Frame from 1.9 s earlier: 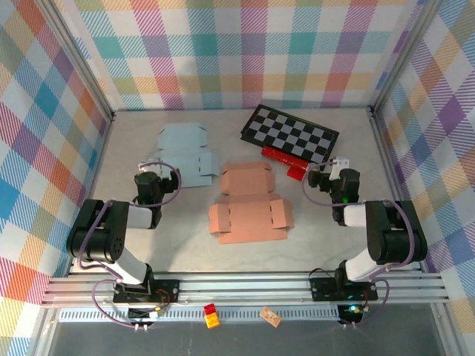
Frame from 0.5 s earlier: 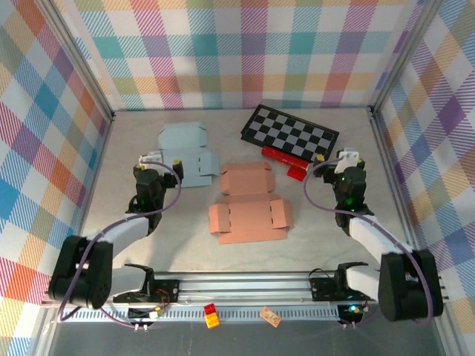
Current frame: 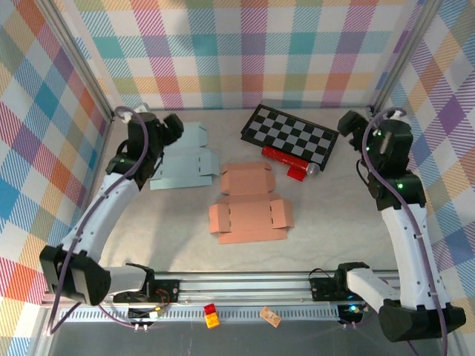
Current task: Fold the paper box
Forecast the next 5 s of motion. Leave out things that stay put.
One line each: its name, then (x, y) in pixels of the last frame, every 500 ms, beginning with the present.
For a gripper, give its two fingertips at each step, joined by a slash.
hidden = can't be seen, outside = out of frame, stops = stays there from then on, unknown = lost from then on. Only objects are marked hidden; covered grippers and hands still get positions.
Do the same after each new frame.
pink paper box: (250, 205) (250, 205) (250, 205) (251, 205) (252, 205) (253, 203) (254, 197) (255, 188) (255, 183) (256, 180) (258, 177)
robot's left gripper: (155, 133)/(175, 121) (206, 205)/(219, 201) (211, 209)/(219, 207) (213, 212)/(221, 211) (215, 214)/(222, 213) (216, 213)/(223, 212) (214, 212)/(226, 211) (210, 193)/(223, 196) (211, 205)/(223, 216) (220, 196)/(230, 210) (227, 198)/(229, 200)
robot's right gripper: (348, 116)/(372, 135) (294, 218)/(306, 230) (285, 230)/(292, 244) (282, 218)/(287, 231) (286, 216)/(289, 226) (288, 213)/(289, 218) (289, 210)/(290, 211) (291, 195)/(291, 195) (290, 186)/(290, 187) stops

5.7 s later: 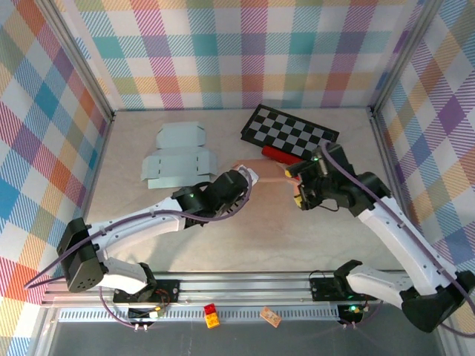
pink paper box: (262, 174) (266, 179) (264, 178) (263, 177) (263, 175) (263, 182) (262, 191) (261, 199) (260, 205) (260, 210) (259, 211)
robot's left gripper: (237, 187)/(237, 188) (241, 185)/(242, 185) (242, 185)/(242, 185) (243, 186)/(243, 186) (242, 185)/(242, 185) (231, 167)/(248, 177) (193, 134)/(212, 134) (201, 167)/(217, 166) (194, 185)/(210, 184) (182, 195)/(194, 194) (184, 197)/(195, 196)
robot's right gripper: (289, 174)/(296, 195) (270, 166)/(275, 182) (269, 171)/(271, 177) (269, 171)/(270, 175) (269, 169)/(269, 172) (268, 163)/(268, 164) (285, 151)/(285, 152) (262, 170)/(262, 170) (250, 173)/(250, 174) (247, 180)/(248, 180) (245, 174)/(245, 175)

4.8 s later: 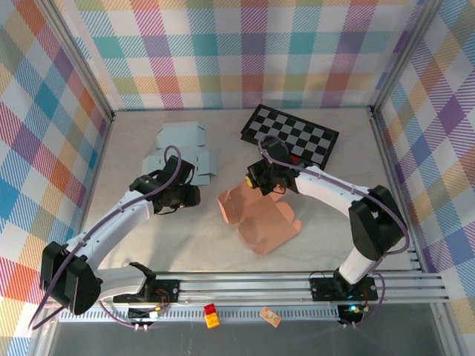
pink paper box: (260, 214) (258, 208) (257, 202) (256, 198) stops
robot's left gripper: (184, 198)/(194, 197) (185, 196)/(195, 195) (194, 208)/(201, 208) (207, 203)/(215, 205) (213, 208)/(221, 212) (216, 210)/(224, 214) (220, 209)/(226, 212) (223, 206)/(229, 210) (223, 203)/(232, 206) stops
robot's right gripper: (247, 180)/(248, 181) (243, 175)/(243, 175) stops

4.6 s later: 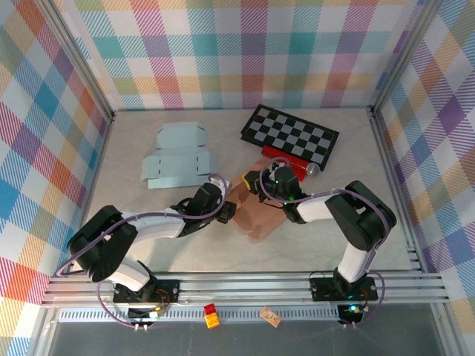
pink paper box: (259, 198) (258, 198) (260, 198) (258, 202) (256, 194) (248, 179) (245, 185) (246, 188) (247, 188) stops
robot's left gripper: (226, 203)/(234, 206) (226, 201)/(233, 203) (229, 200)/(233, 201) (228, 198)/(228, 198) (230, 186)/(230, 186) (215, 173)/(215, 173) (212, 184)/(212, 184) (214, 186)/(215, 186) (215, 186)/(215, 186) (218, 184)/(218, 184) (219, 183)/(219, 183)
robot's right gripper: (242, 177)/(242, 177) (242, 176)/(242, 176) (243, 175)/(243, 175) (244, 174)/(245, 176) (245, 164)/(249, 179) (278, 126)/(288, 143) (265, 139)/(277, 149) (251, 139)/(263, 147) (246, 149)/(259, 157) (247, 151)/(260, 158) (261, 168)/(269, 173)

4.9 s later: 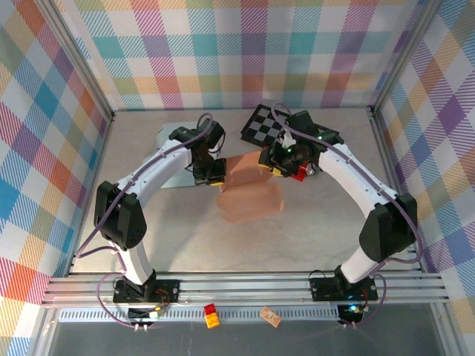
pink paper box: (249, 186) (250, 185) (251, 185) (254, 179) (256, 174) stops
robot's left gripper: (219, 183)/(219, 183) (219, 183)/(219, 183) (220, 183)/(221, 183) (221, 182)/(221, 182) (223, 178)/(223, 178) (232, 170)/(232, 170) stops
robot's right gripper: (260, 165)/(270, 170) (268, 169)/(278, 174) (265, 167)/(273, 172) (257, 169)/(263, 173) (268, 144)/(279, 150) (300, 137)/(306, 147) (293, 138)/(297, 145) (286, 141)/(289, 147) (281, 145)/(285, 149) (273, 148)/(278, 149) (272, 154)/(279, 153)

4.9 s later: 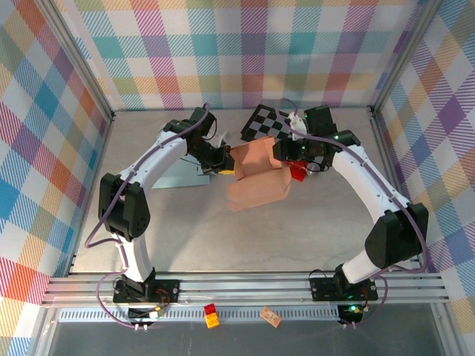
pink paper box: (258, 173) (258, 173) (259, 173) (260, 172) (260, 173) (256, 195) (254, 203) stops
robot's left gripper: (233, 171)/(233, 171) (231, 172)/(231, 172) (232, 174)/(232, 174) (232, 172)/(232, 172) (233, 172)/(233, 172) (231, 191)/(231, 191) (231, 200)/(232, 200) (232, 199)/(233, 199) (230, 195)/(233, 195) (234, 192)/(234, 192) (230, 192)/(234, 191)
robot's right gripper: (273, 153)/(280, 153) (273, 154)/(275, 153) (274, 153)/(276, 152) (275, 150)/(276, 150) (276, 153)/(277, 152) (276, 177)/(277, 177) (275, 191)/(276, 191) stops

